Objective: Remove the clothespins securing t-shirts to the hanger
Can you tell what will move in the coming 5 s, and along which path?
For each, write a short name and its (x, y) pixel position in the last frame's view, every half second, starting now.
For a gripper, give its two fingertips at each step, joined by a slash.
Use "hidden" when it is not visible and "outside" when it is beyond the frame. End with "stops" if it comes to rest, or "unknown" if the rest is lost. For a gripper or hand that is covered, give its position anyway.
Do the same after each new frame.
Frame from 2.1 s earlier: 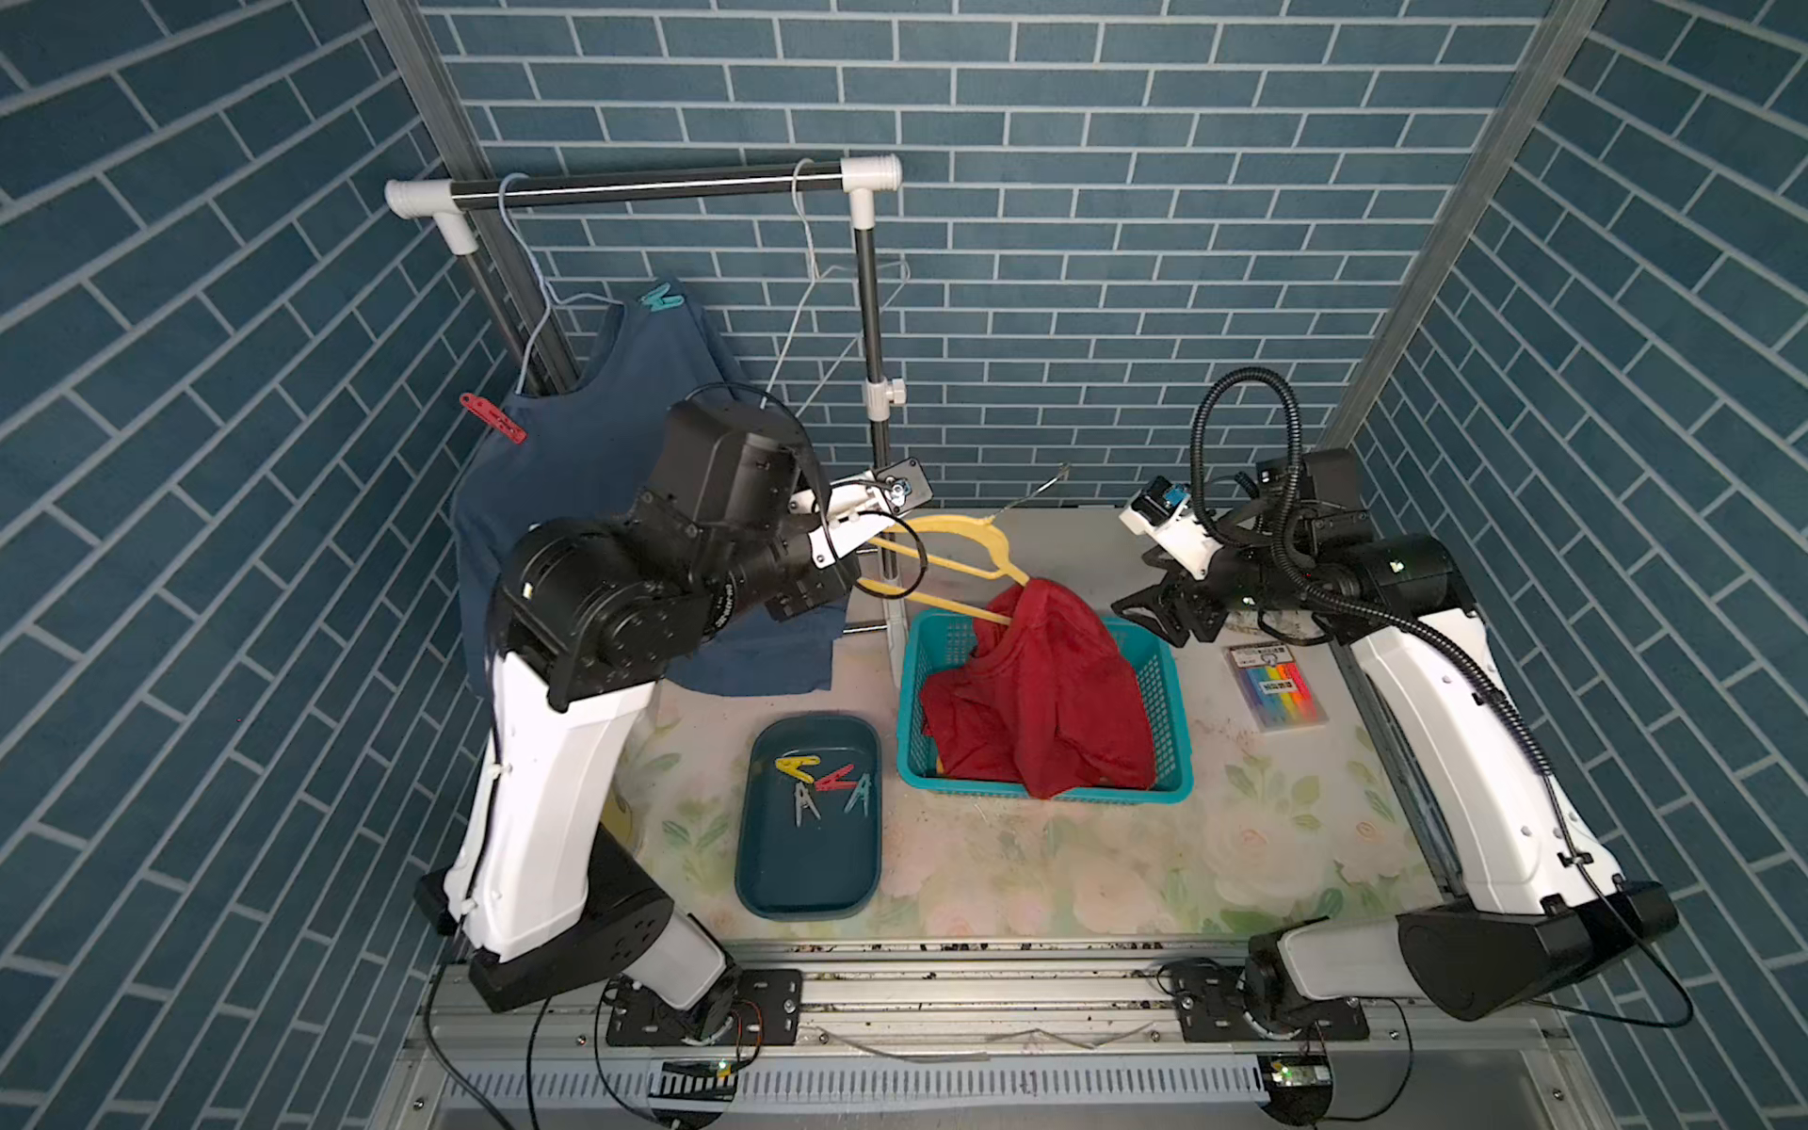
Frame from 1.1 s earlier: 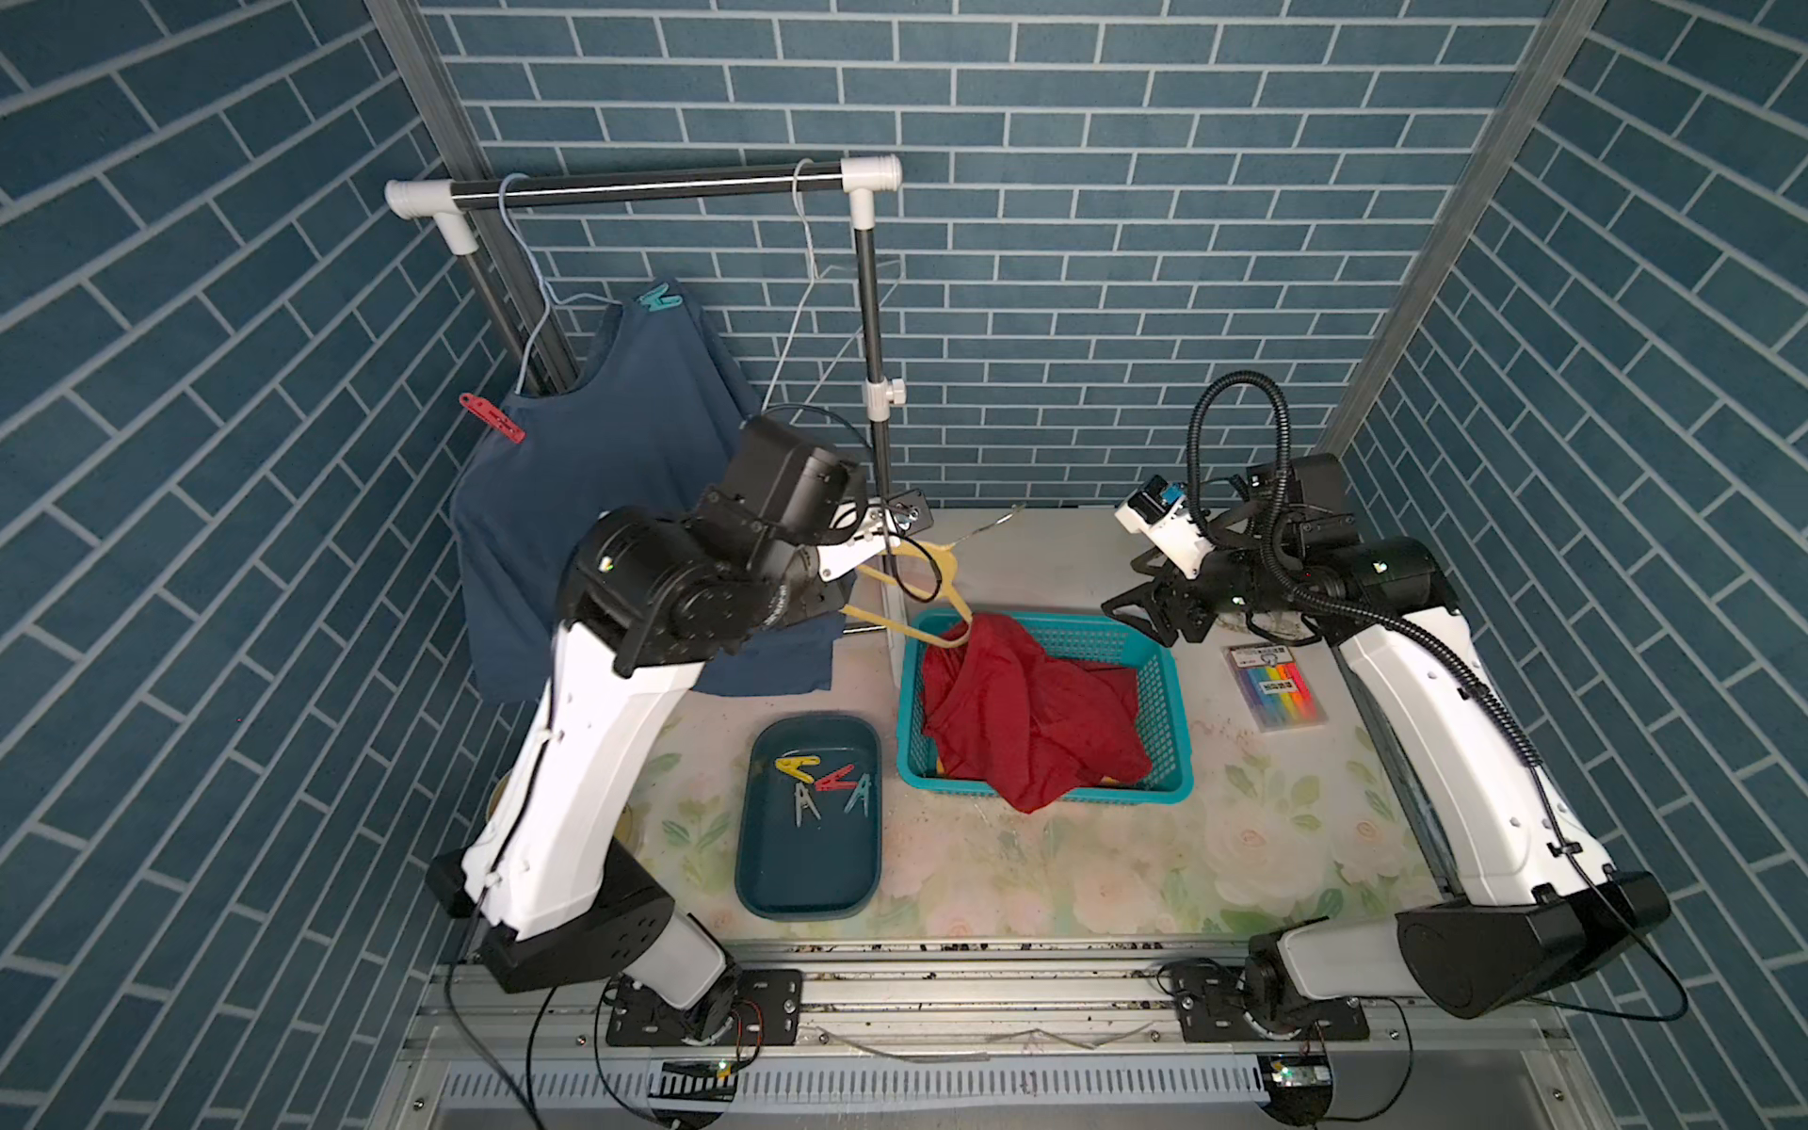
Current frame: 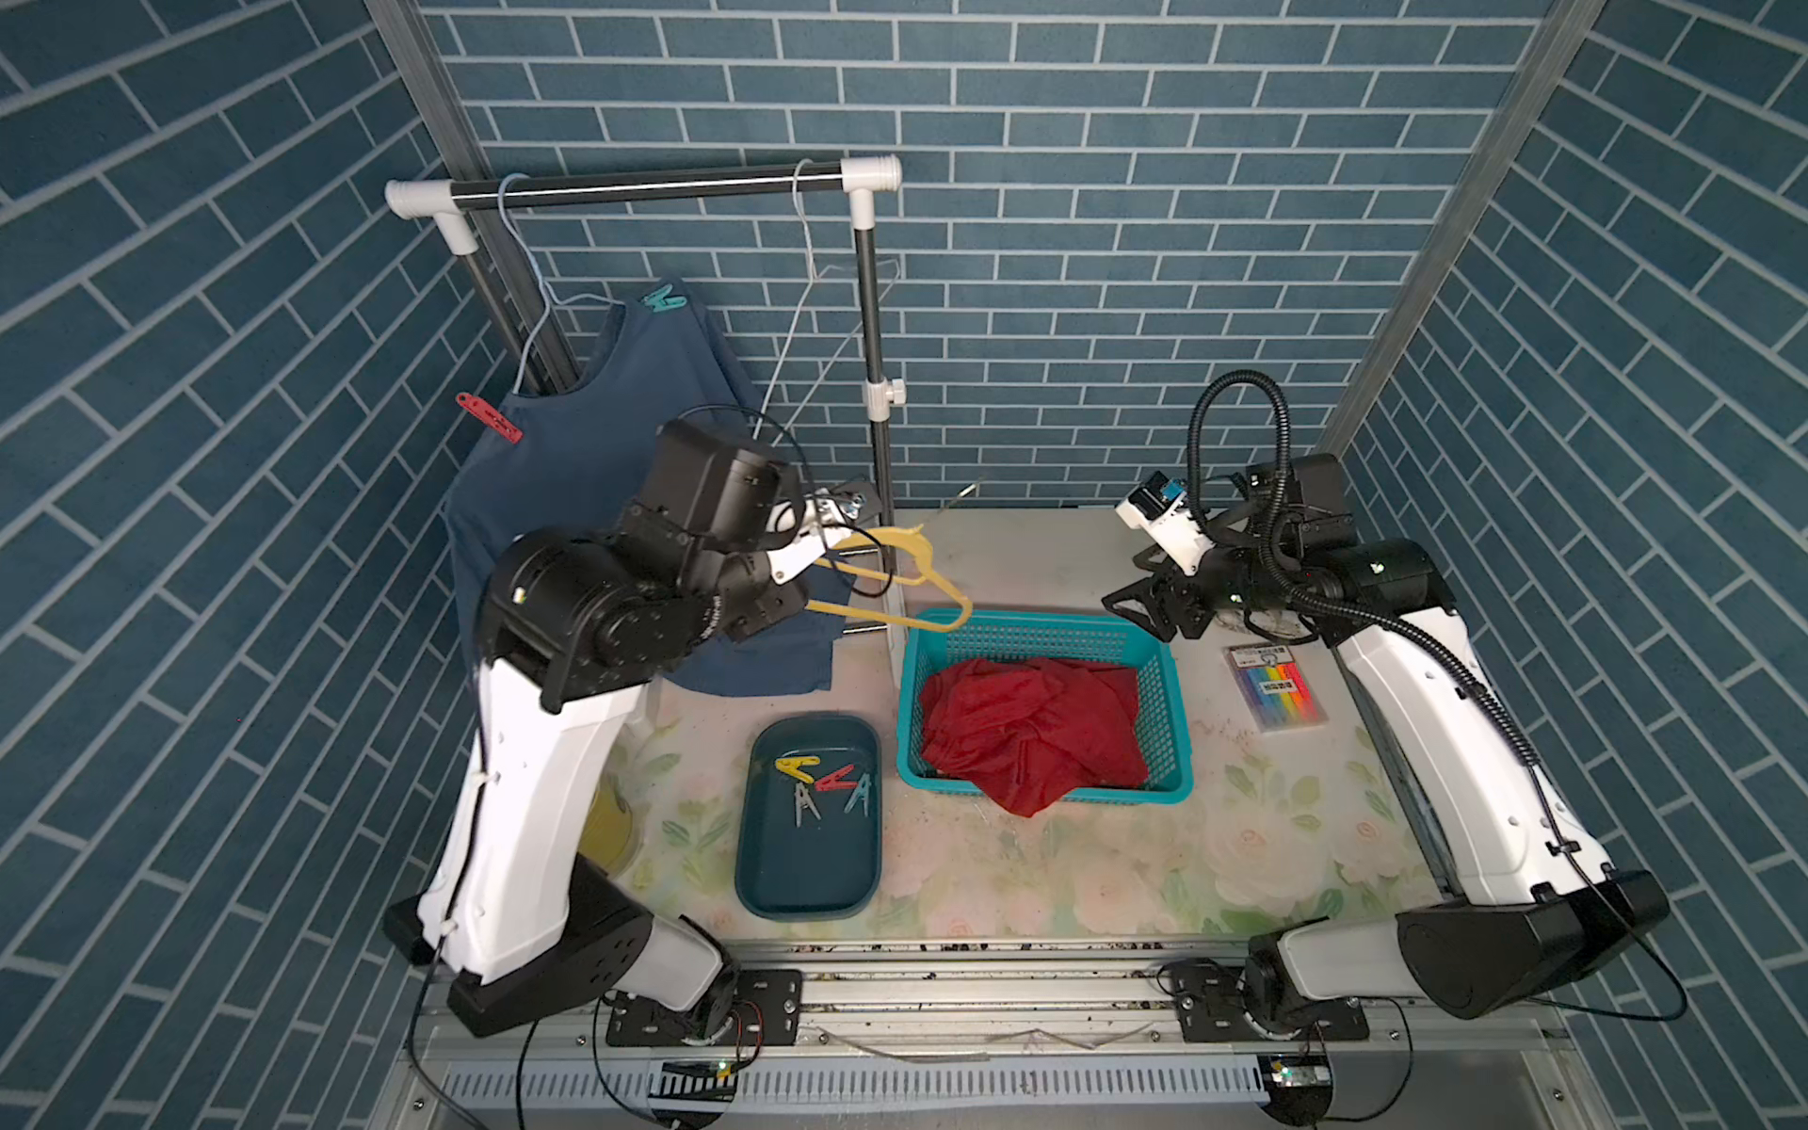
yellow plastic hanger: (859, 582) (809, 616) (758, 625) (714, 517) (695, 359) (740, 316) (783, 333) (754, 328) (774, 353) (757, 367) (774, 367)
left gripper: (799, 593)/(805, 605) (751, 629)/(758, 641) (701, 641)/(709, 653) (650, 547)/(658, 558) (622, 415)/(630, 427) (675, 379)/(684, 390) (737, 395)/(746, 407) (701, 460)/(712, 492) (537, 534)/(559, 542) (525, 506)/(551, 511) (527, 508)/(555, 513)
right gripper: (1102, 602)/(1133, 559) (1107, 578)/(1134, 552) (1113, 553)/(1138, 539) (1122, 525)/(1145, 513) (1113, 520)/(1136, 508) (1090, 523)/(1113, 511) (1071, 528)/(1093, 517) (1068, 528)/(1090, 517) (1062, 534)/(1085, 520) (994, 565)/(1020, 548) (994, 567)/(1019, 550)

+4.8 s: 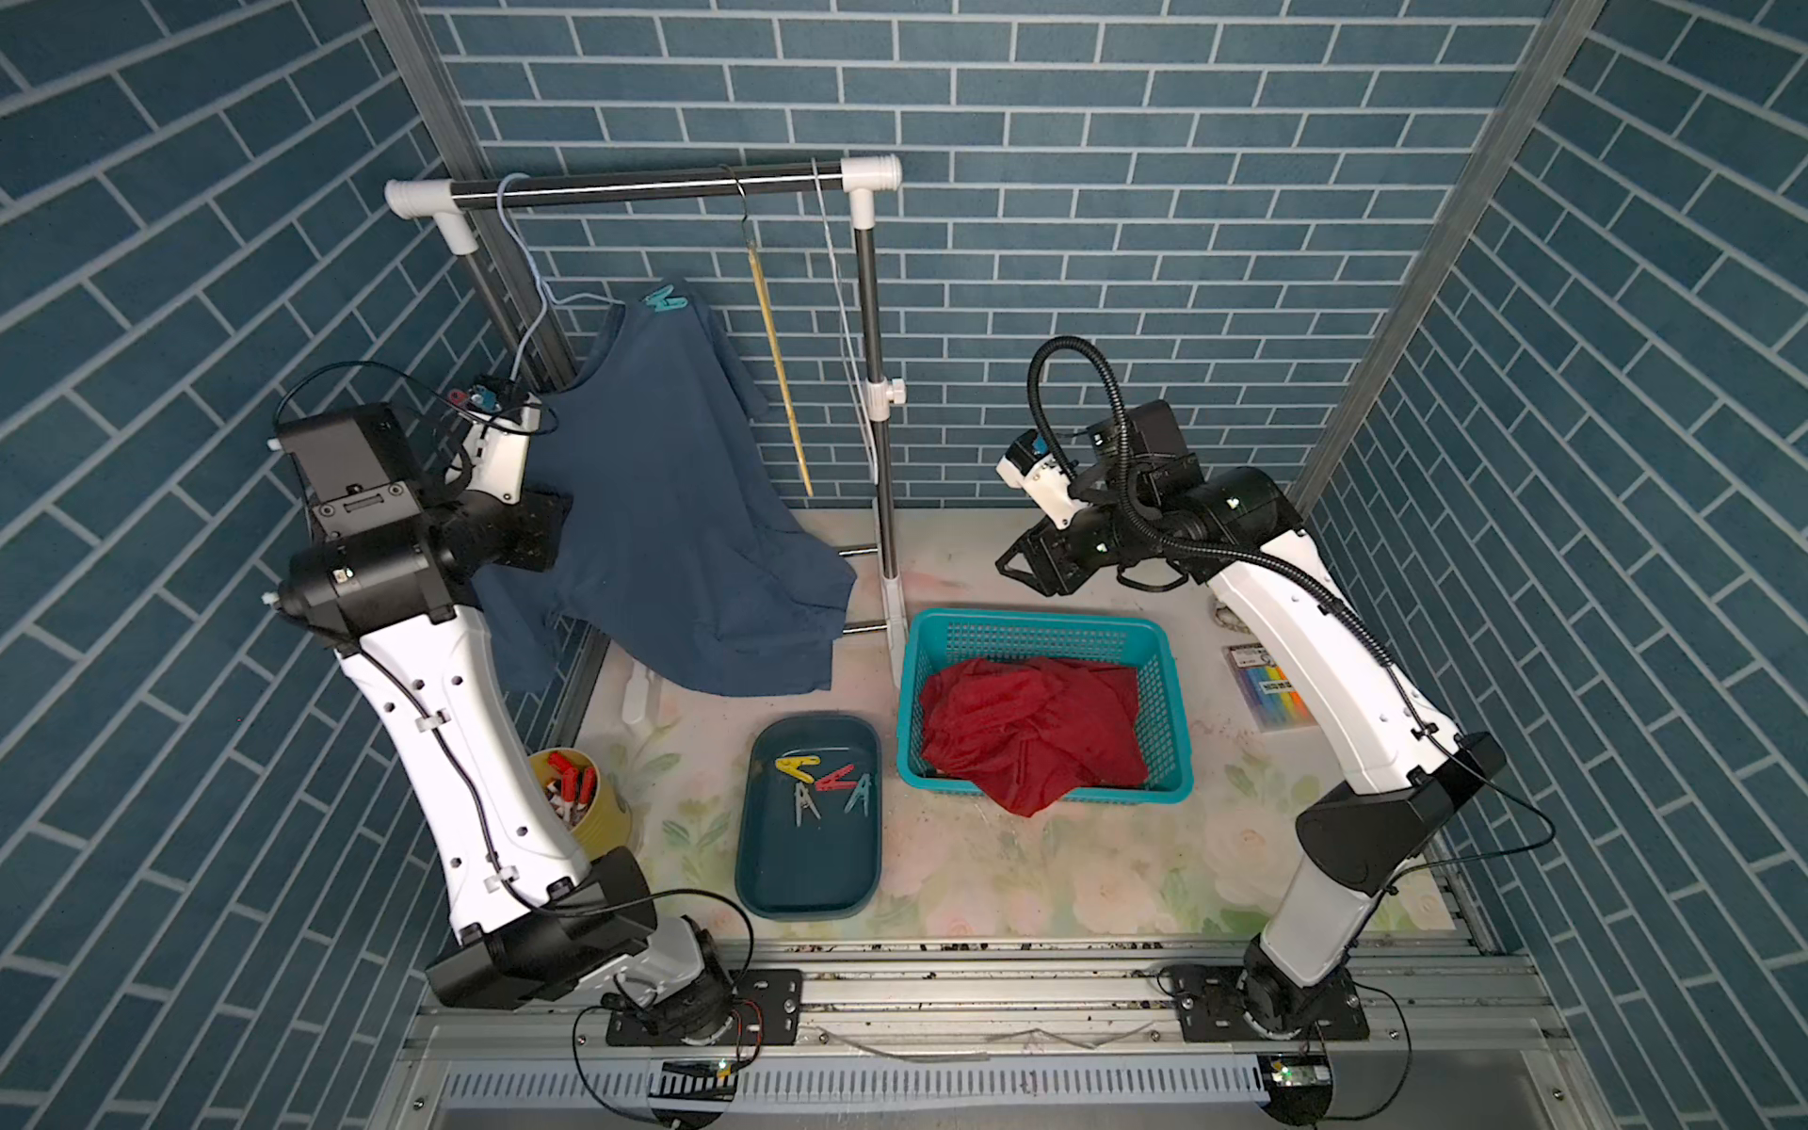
yellow plastic hanger: (780, 367) (766, 367) (777, 359) (777, 361) (777, 363) (773, 365) (762, 368) (773, 369) (795, 346) (759, 312) (794, 328)
blue t-shirt: (647, 511) (647, 511) (644, 511) (655, 527) (654, 526) (645, 518) (654, 548) (631, 458) (681, 353) (831, 362) (975, 469)
light blue wire hanger: (559, 333) (559, 333) (559, 333) (558, 337) (540, 321) (519, 300) (552, 335) (511, 206) (530, 56) (709, 99) (995, 258)
red clothespin: (483, 412) (489, 415) (497, 421) (517, 424) (515, 418) (501, 419) (534, 484) (472, 442) (436, 309) (571, 283) (846, 364)
teal clothespin: (661, 297) (661, 297) (661, 297) (642, 302) (613, 288) (590, 266) (627, 279) (602, 153) hidden hidden (1198, 297)
left gripper: (542, 497)/(571, 503) (503, 525)/(531, 528) (500, 480)/(528, 486) (521, 480)/(539, 484) (525, 471)/(536, 474) (516, 471)/(527, 473) (551, 542)/(561, 545) (524, 506)/(535, 510) (547, 387)/(558, 394) (646, 365)/(655, 376) (862, 428)/(863, 437)
right gripper: (997, 565)/(1023, 548) (989, 571)/(1014, 554) (994, 565)/(1020, 548) (1012, 565)/(1038, 548) (1027, 569)/(1054, 552) (1038, 576)/(1067, 559) (1047, 571)/(1076, 554) (1064, 558)/(1097, 537) (1129, 540)/(1172, 511) (1175, 548)/(1225, 515) (1210, 533)/(1266, 512)

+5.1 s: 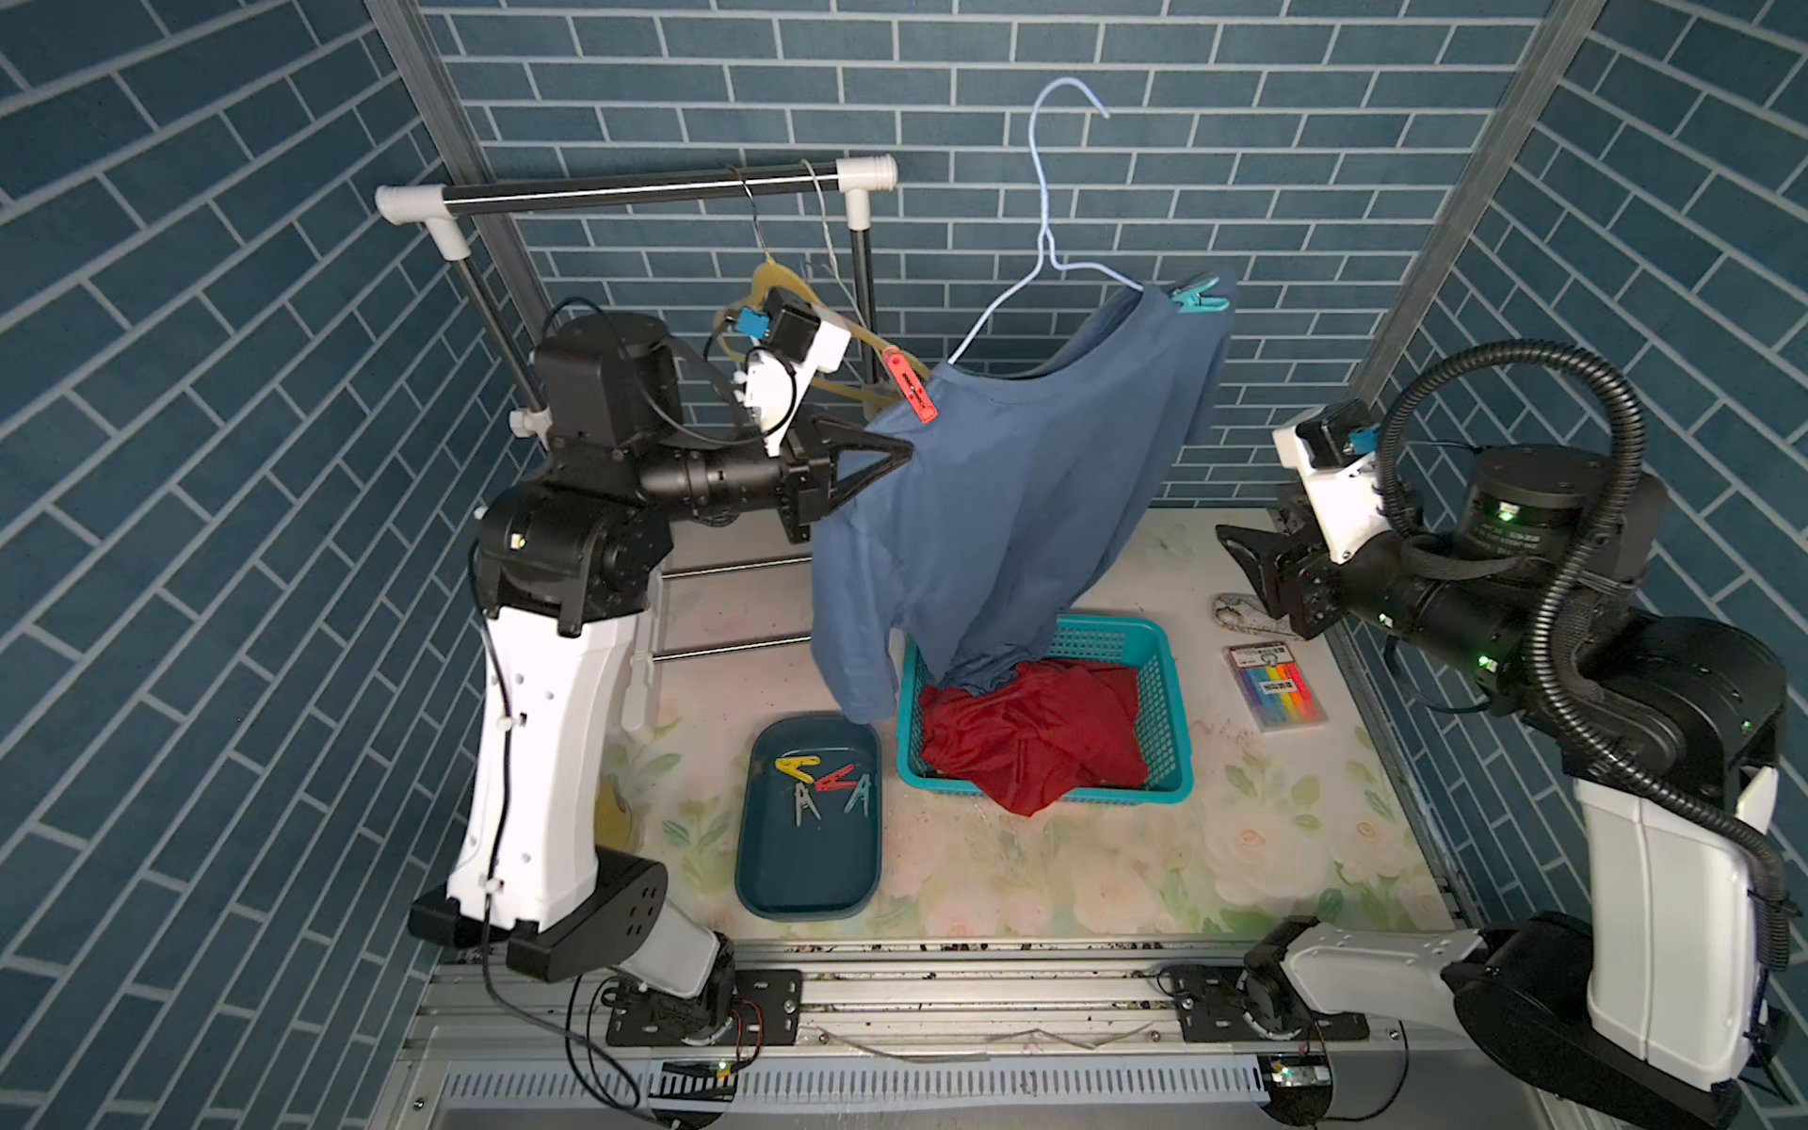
yellow plastic hanger: (805, 333) (765, 350) stops
blue t-shirt: (1003, 494) (1043, 541) (1069, 598) (1056, 633) (1064, 638) (1072, 641) (1076, 641) (1071, 644) (1079, 641) stops
light blue wire hanger: (1057, 294) (1113, 367) (1133, 465) (1120, 506) (1120, 514) (1124, 516) (1127, 517) stops
red clothespin: (907, 384) (963, 424) (993, 491) (990, 533) (1000, 551) (1010, 554) (1014, 563) (1011, 573) hidden hidden hidden
teal clothespin: (1198, 297) (1271, 372) (1272, 498) (1230, 530) hidden hidden hidden hidden hidden hidden hidden
left gripper: (910, 444)/(910, 452) (954, 476)/(954, 485) (977, 533)/(975, 541) (969, 570)/(966, 581) (941, 574)/(959, 597) (983, 537)/(1010, 574) (1010, 535)/(1023, 557) (1008, 552)/(1011, 563) (914, 653)/(922, 653) (852, 722)/(864, 715) (915, 657)/(930, 657)
right gripper: (1218, 528)/(1274, 511) (1201, 460)/(1248, 455) (1150, 442)/(1196, 432) (1120, 436)/(1159, 432) (1120, 444)/(1139, 446) (1124, 449)/(1138, 451) (1127, 449)/(1141, 452) (1124, 455)/(1138, 458) stops

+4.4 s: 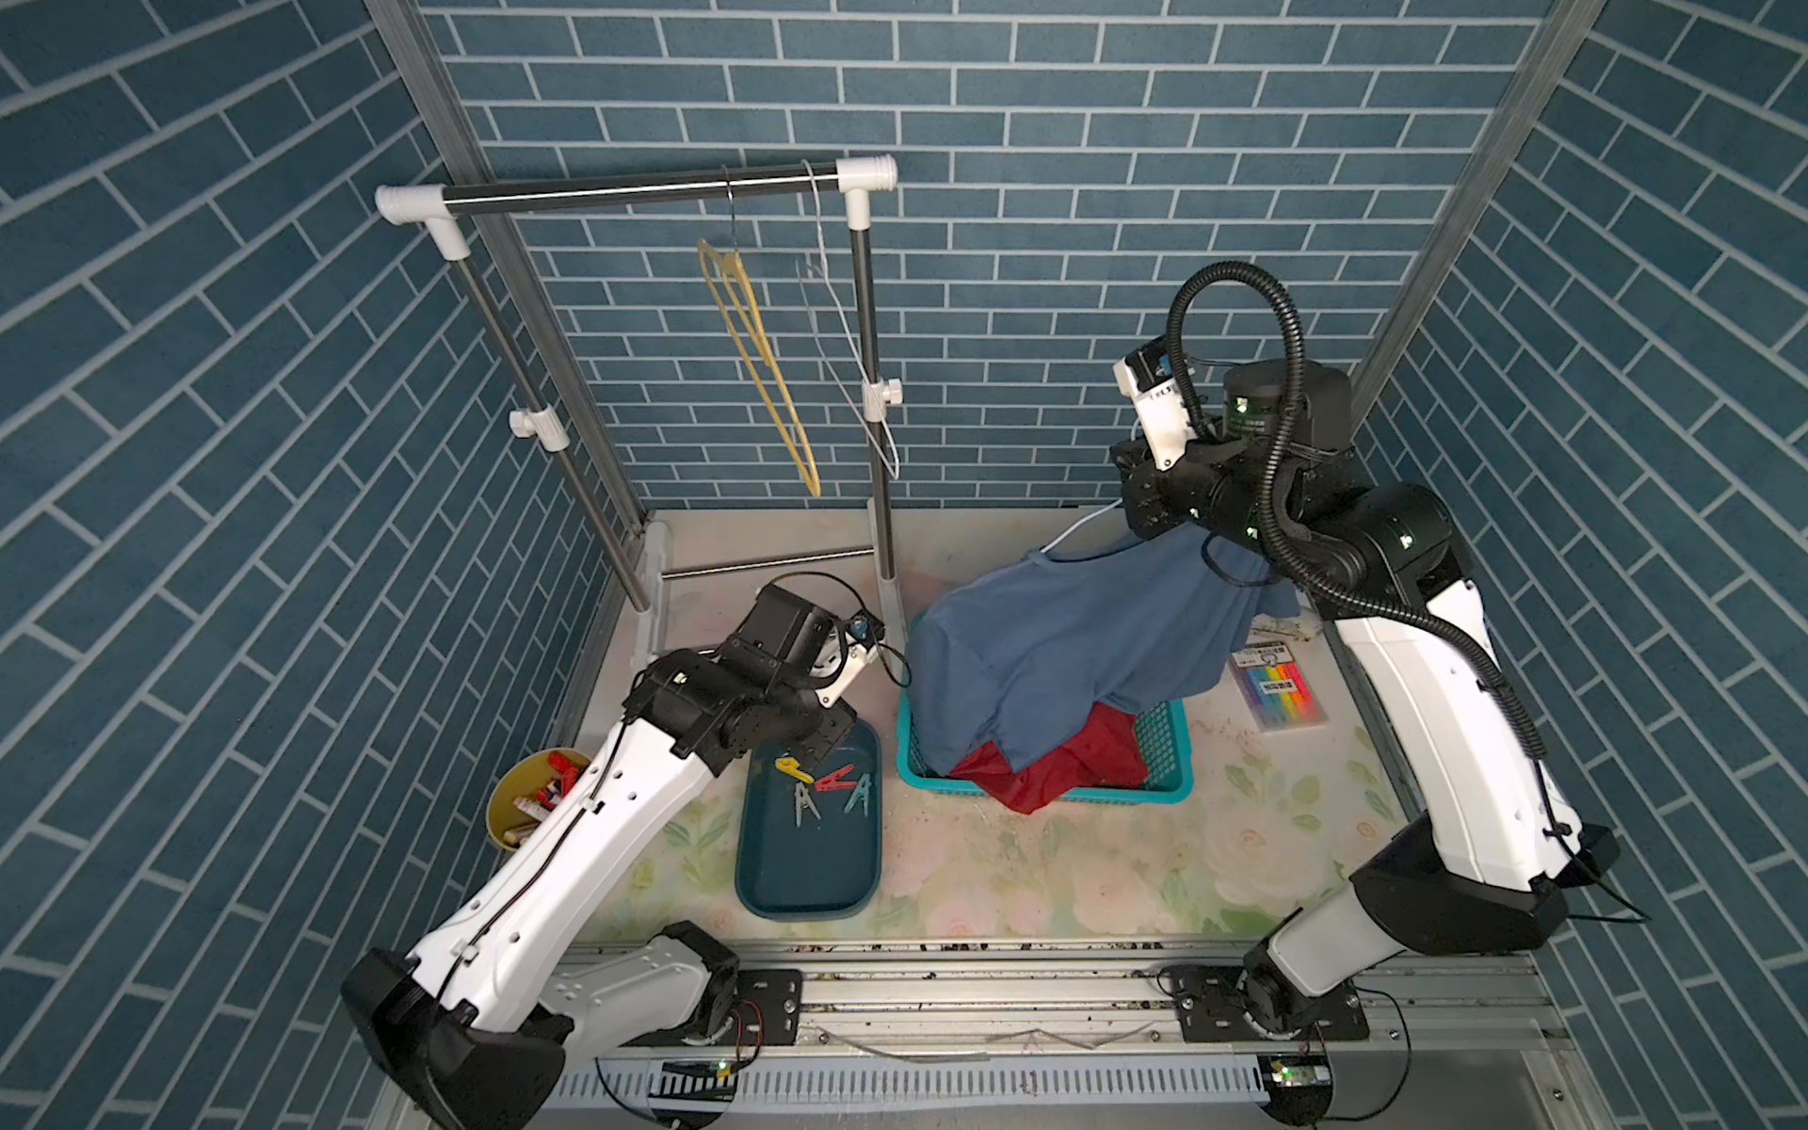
blue t-shirt: (1085, 638) (1088, 642) (1091, 647) (1093, 650) (1093, 650) (1089, 646) (1064, 633) (1038, 635) (1023, 640) stops
light blue wire hanger: (1119, 523) (1128, 530) (1137, 537) (1144, 542) (1144, 542) (1132, 538) (1069, 519) (1040, 515) (1030, 521) stops
teal clothespin: hidden hidden hidden hidden hidden hidden (1193, 528) (1169, 521) (1157, 527) (1147, 523) (1141, 523)
left gripper: (839, 734)/(850, 726) (903, 670)/(917, 669) (966, 605)/(983, 611) (1025, 552)/(1044, 563) (1066, 544)/(1081, 555) (1085, 534)/(1094, 545) (1020, 521)/(1019, 532) (994, 524)/(992, 534) (984, 536)/(984, 544) stops
right gripper: (1113, 455)/(1124, 458) (1124, 463)/(1135, 466) (1135, 471)/(1147, 474) (1144, 478)/(1156, 480) (1142, 483)/(1159, 479) (1159, 493)/(1184, 485) (1225, 559)/(1262, 547) (1211, 617)/(1233, 590) (1201, 576)/(1221, 544) (1186, 559)/(1205, 527) (1170, 545)/(1186, 515)

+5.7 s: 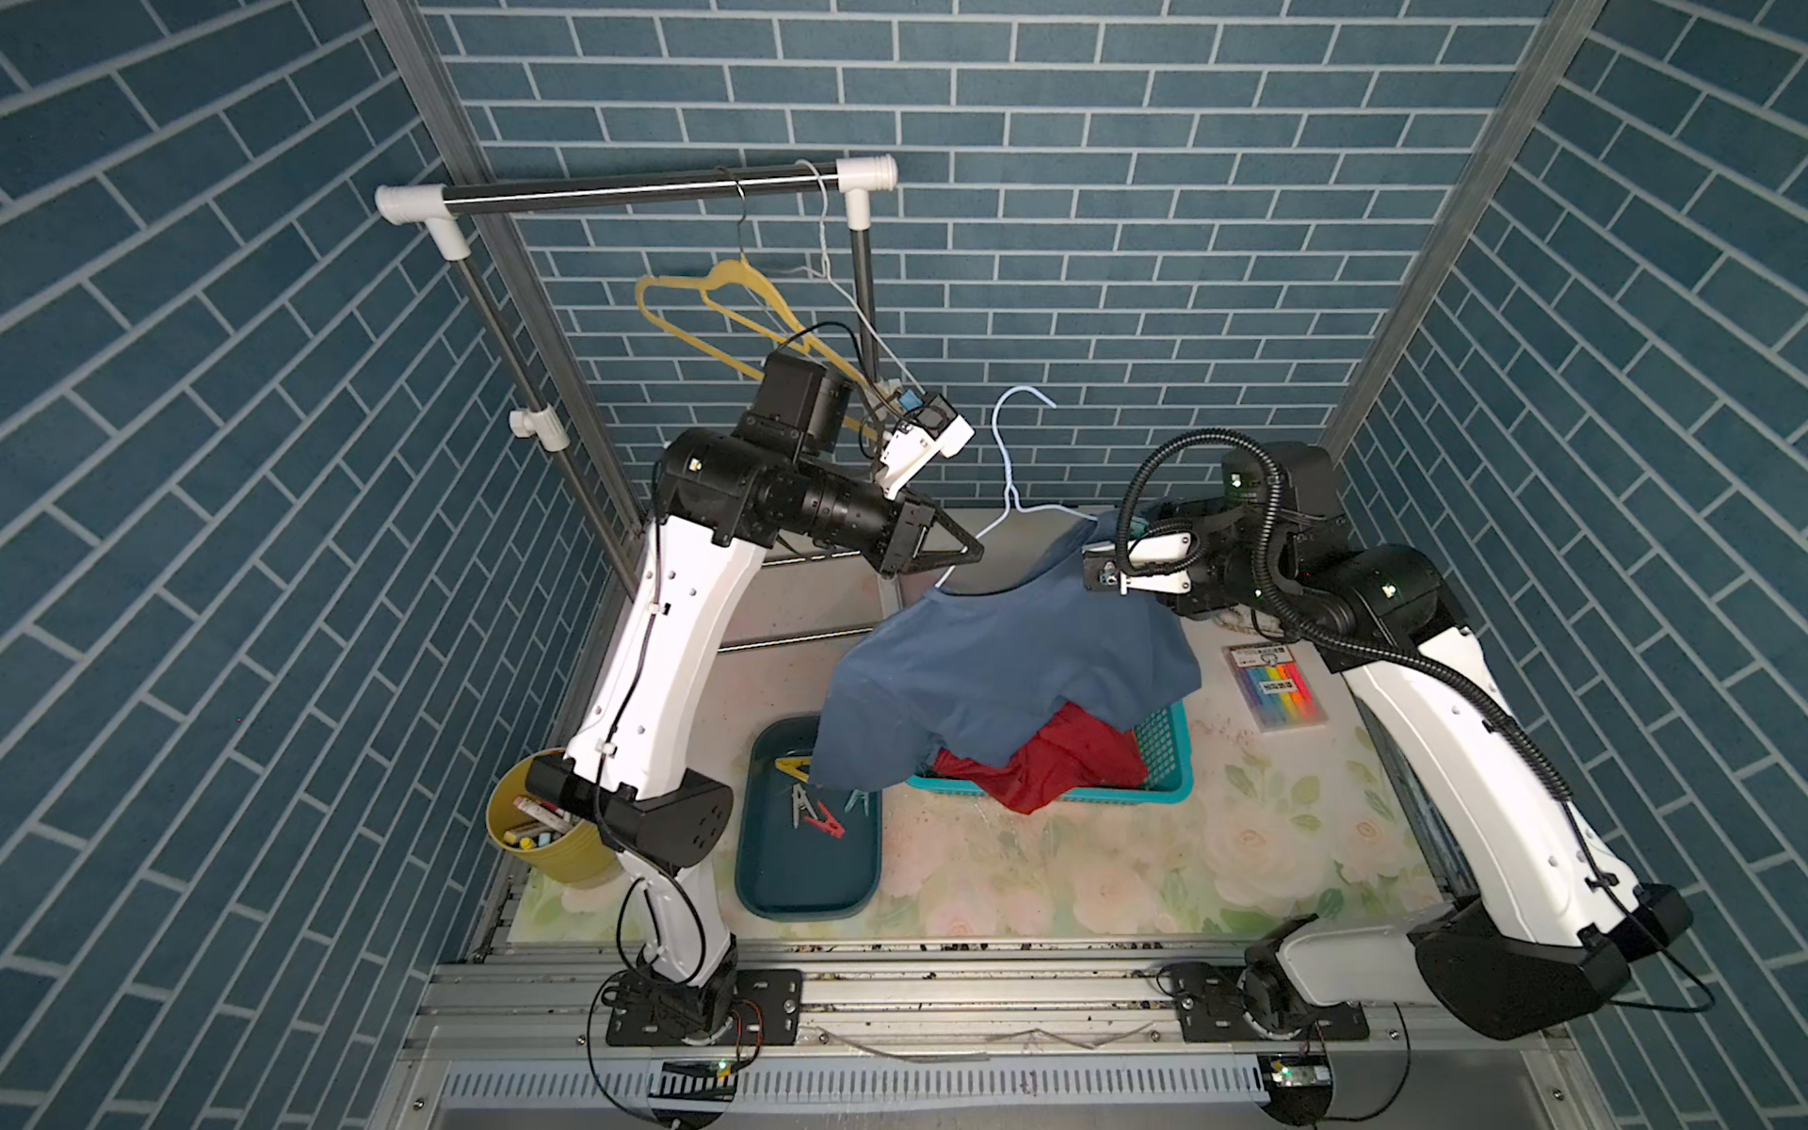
blue t-shirt: (1011, 653) (1011, 655) (1013, 652) (1025, 657) (1048, 686) stops
light blue wire hanger: (1020, 528) (1022, 530) (1023, 529) (1055, 543) (1110, 613) (1083, 632) stops
teal clothespin: (1141, 528) (1141, 530) (1153, 527) (1179, 524) (1178, 551) (1125, 583) (1081, 606) (1072, 614) (1076, 618) hidden hidden
left gripper: (983, 545)/(983, 554) (983, 547)/(983, 556) (985, 546)/(983, 555) (1016, 558)/(1013, 567) (1079, 599)/(1071, 613) (1009, 601)/(990, 619) (1014, 609)/(996, 639) (1068, 591)/(1061, 626) (1075, 608)/(1072, 625) (1003, 641)/(1002, 653) (870, 713)/(878, 721)
right gripper: (1147, 531)/(1155, 514) (1145, 531)/(1153, 518) (1157, 529)/(1166, 518) (1186, 530)/(1193, 519) (1192, 565)/(1198, 554) (1141, 599)/(1147, 588) (1100, 623)/(1106, 611) (1090, 625)/(1098, 611) (1083, 627)/(1096, 605) (1090, 607)/(1112, 588) (1077, 590)/(1100, 588)

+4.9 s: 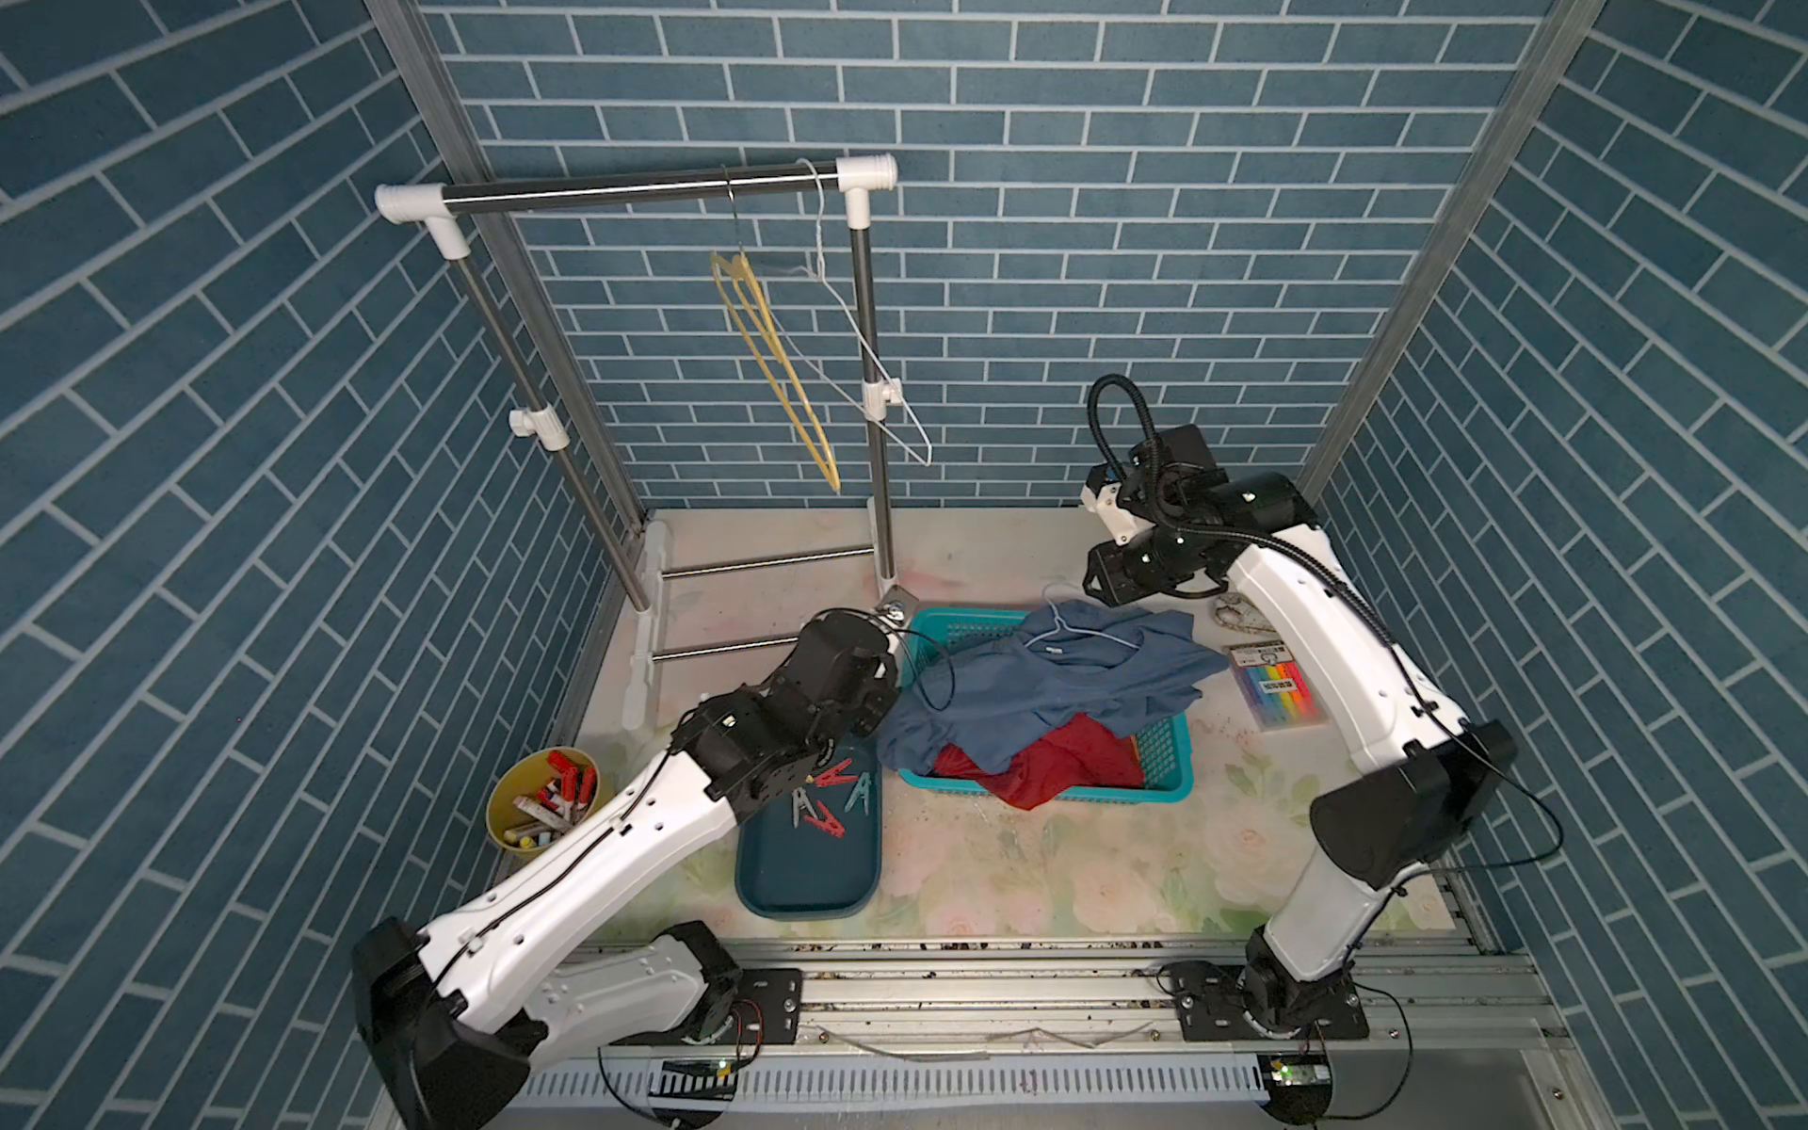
blue t-shirt: (1048, 686) (1048, 686) (1048, 686) (1057, 678) (1073, 665) (1094, 650) (1111, 636) (1088, 646) (1071, 653) stops
light blue wire hanger: (1076, 638) (1076, 638) (1076, 638) (1087, 600) (1096, 576) (1103, 559) (1110, 543) (1106, 546) (1090, 549) (1079, 554) (1071, 551)
left gripper: (881, 703)/(887, 712) (822, 751)/(842, 757) (819, 749)/(842, 754) (843, 708)/(865, 701) (885, 662)/(905, 658) (937, 612)/(953, 620) (986, 565)/(997, 584) (986, 567)/(988, 575) (974, 574)/(974, 582) (963, 585)/(963, 594) (960, 593)/(960, 602)
right gripper: (1085, 588)/(1107, 585) (1048, 602)/(1071, 602) (1051, 619)/(1062, 619) (1068, 570)/(1079, 572) (1076, 539)/(1085, 543) (1079, 516)/(1085, 522) (1082, 495)/(1085, 504) (1096, 526)/(1109, 519) (1147, 588)/(1180, 545) (1185, 609)/(1212, 582) (1158, 593)/(1172, 582)

